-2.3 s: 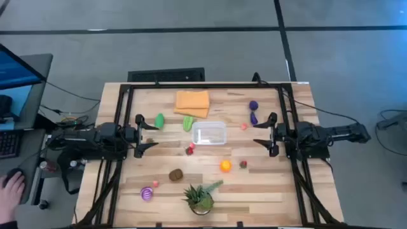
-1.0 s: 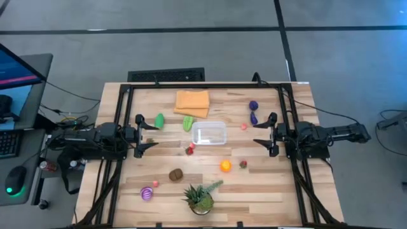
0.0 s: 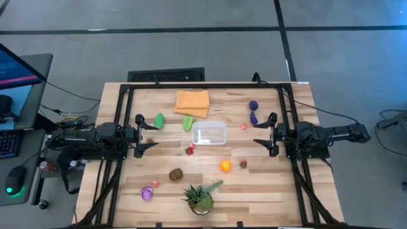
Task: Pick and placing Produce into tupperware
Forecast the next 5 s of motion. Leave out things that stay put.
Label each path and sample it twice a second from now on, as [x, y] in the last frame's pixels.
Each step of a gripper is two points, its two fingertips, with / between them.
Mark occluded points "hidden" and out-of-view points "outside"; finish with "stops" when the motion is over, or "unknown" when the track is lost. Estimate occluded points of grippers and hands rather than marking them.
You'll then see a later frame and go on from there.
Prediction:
robot's left gripper: [159, 130]/[159, 142] [159, 130]/[159, 143] [159, 129]/[159, 141] [157, 121]/[159, 133] [155, 118]/[159, 130] [157, 122]/[159, 135] [154, 114]/[159, 125] [151, 109]/[156, 118] [142, 100]/[149, 106] [158, 97]/[166, 105] [159, 98]/[168, 105]
robot's right gripper: [253, 139]/[253, 127] [253, 139]/[253, 127] [253, 139]/[253, 127] [253, 135]/[254, 122] [254, 131]/[256, 119] [255, 133]/[256, 121] [254, 129]/[256, 117] [254, 124]/[257, 113] stops

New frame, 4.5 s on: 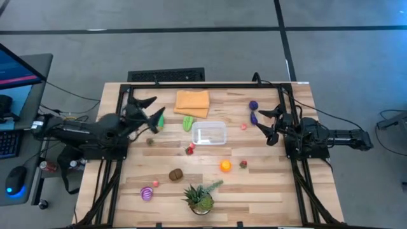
robot's left gripper: [158, 97]/[166, 105] [159, 98]/[168, 105] [149, 105]/[158, 111] [153, 112]/[161, 117] [154, 116]/[162, 121] [154, 123]/[162, 128] [154, 123]/[161, 129] [155, 121]/[162, 127] [160, 117]/[167, 123] [156, 119]/[163, 126] [157, 120]/[162, 125]

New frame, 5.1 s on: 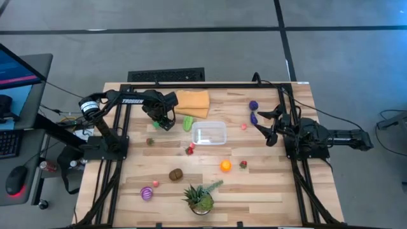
green toy vegetable: [159, 122] [160, 121] [177, 119] [203, 125] [206, 127] [207, 129] [207, 130] [208, 131] [210, 130] stops
robot's left gripper: [157, 120]/[162, 125] [160, 120]/[165, 125] [183, 117]/[186, 124] [204, 119]/[204, 128] [207, 122]/[207, 130] [206, 126]/[206, 134] [205, 126]/[205, 134] [205, 125]/[205, 134] [203, 118]/[203, 128] [172, 106]/[173, 116] [163, 110]/[166, 120]

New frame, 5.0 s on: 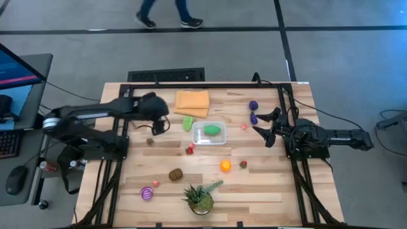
robot's left gripper: [163, 110]/[166, 120] [165, 107]/[169, 116] [169, 109]/[174, 117] [174, 113]/[179, 121] stops
robot's right gripper: [253, 126]/[255, 116] [258, 114]/[264, 109] [259, 115]/[267, 112] [254, 116]/[263, 112] [249, 118]/[259, 115] [249, 120]/[258, 116] [248, 120]/[258, 116] [249, 119]/[258, 115] [248, 122]/[257, 118] stops

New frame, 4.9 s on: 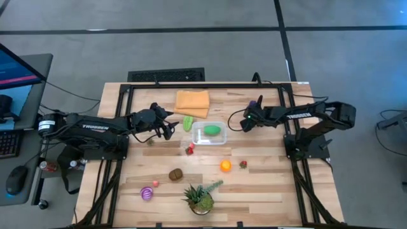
purple toy eggplant: hidden hidden hidden hidden [237, 119] [222, 125] [215, 130] [210, 136] [206, 140] stops
robot's left gripper: [174, 113]/[179, 121] [174, 113]/[179, 121] [174, 113]/[179, 121] [174, 113]/[179, 121] [174, 113]/[179, 121] [175, 115]/[180, 123] [175, 116]/[180, 124] [175, 116]/[180, 124] [178, 120]/[181, 129] [176, 117]/[180, 126] [169, 123]/[174, 131]
robot's right gripper: [249, 121]/[255, 118] [250, 121]/[254, 118] [250, 120]/[254, 118] [247, 120]/[251, 117] [234, 123]/[237, 119] [217, 130]/[219, 124] [215, 135]/[218, 130] [215, 138]/[218, 130] [216, 137]/[219, 128] [228, 134]/[231, 123] [233, 133]/[235, 123]

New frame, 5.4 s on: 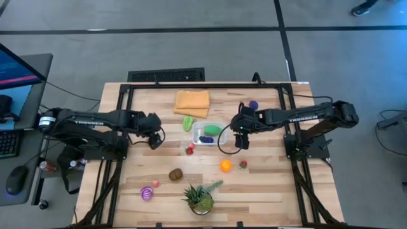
robot's left gripper: [154, 129]/[159, 137] [149, 133]/[150, 143] [146, 136]/[146, 146] stops

